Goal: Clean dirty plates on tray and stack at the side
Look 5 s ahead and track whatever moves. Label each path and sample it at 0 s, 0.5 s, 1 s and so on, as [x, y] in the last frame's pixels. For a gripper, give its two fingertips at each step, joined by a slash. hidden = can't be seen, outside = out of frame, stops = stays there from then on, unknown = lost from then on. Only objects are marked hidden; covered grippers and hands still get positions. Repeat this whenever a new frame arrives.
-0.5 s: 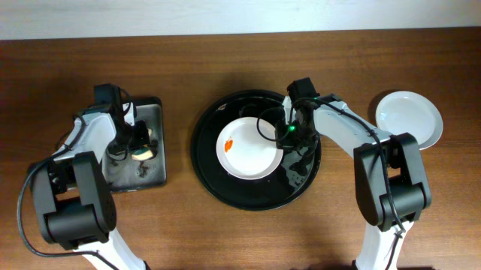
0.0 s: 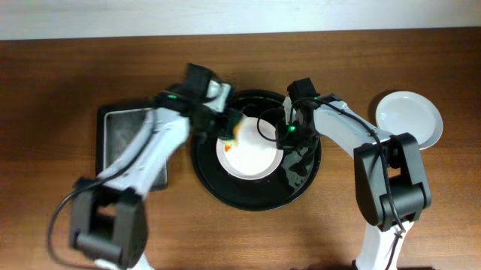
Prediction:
white plate: [250, 148] [271, 143] [292, 138] [305, 128] [301, 132] [345, 129] [408, 119] stops
green and yellow sponge: [232, 128] [228, 135] [225, 142] [224, 145] [224, 145] [224, 146] [203, 145] [125, 147] [124, 161] [122, 157] [122, 157]
robot's left gripper: [230, 129]/[230, 129] [225, 141]/[225, 141] [211, 133]/[211, 133] [226, 136]/[226, 136] [226, 136]/[226, 136] [225, 137]/[225, 137] [226, 140]/[226, 140] [120, 140]/[120, 140] [78, 119]/[123, 107] [75, 163]/[123, 146] [80, 176]/[128, 159]
robot's right gripper: [281, 148]/[281, 148] [283, 155]/[283, 155] [304, 154]/[304, 154] [331, 121]/[332, 121] [329, 121]/[330, 121] [401, 114]/[402, 114] [435, 121]/[445, 133] [385, 86]/[403, 96] [362, 98]/[382, 101] [368, 149]/[419, 137] [326, 177]/[365, 161]

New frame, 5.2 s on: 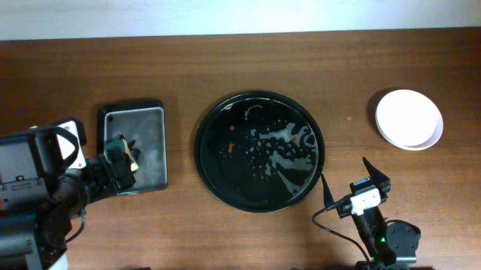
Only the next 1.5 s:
robot's left gripper: [80, 176]/[128, 159] [74, 150]/[125, 141] [116, 175]/[156, 171] [116, 175]/[156, 171]

